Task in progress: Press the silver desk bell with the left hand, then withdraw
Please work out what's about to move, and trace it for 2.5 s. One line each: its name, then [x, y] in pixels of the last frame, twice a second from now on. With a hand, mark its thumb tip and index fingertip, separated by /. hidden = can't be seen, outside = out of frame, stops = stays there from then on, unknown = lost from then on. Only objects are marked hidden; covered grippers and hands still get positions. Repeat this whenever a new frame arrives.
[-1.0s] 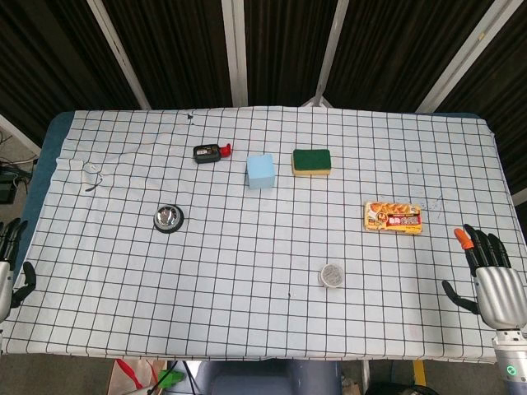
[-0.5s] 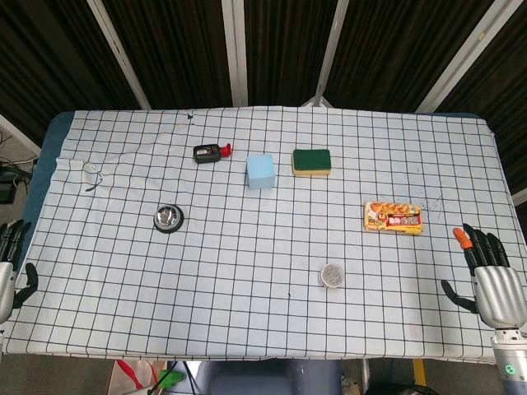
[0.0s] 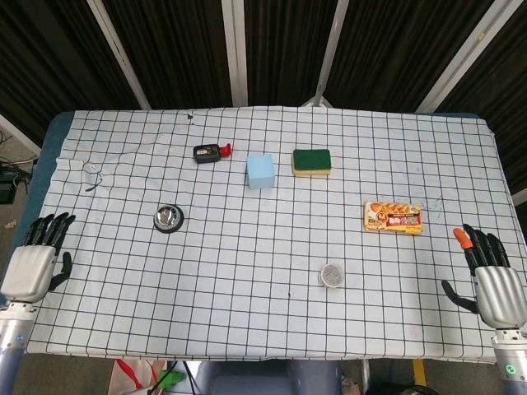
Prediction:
left robot hand: [67, 253]/[74, 216] [126, 223]/[136, 193] [157, 221]/[167, 194] [169, 224]/[182, 197] [134, 227]/[142, 195] [79, 234]/[82, 195]
right robot hand: [444, 281]/[456, 230] [447, 281]/[461, 230] stops

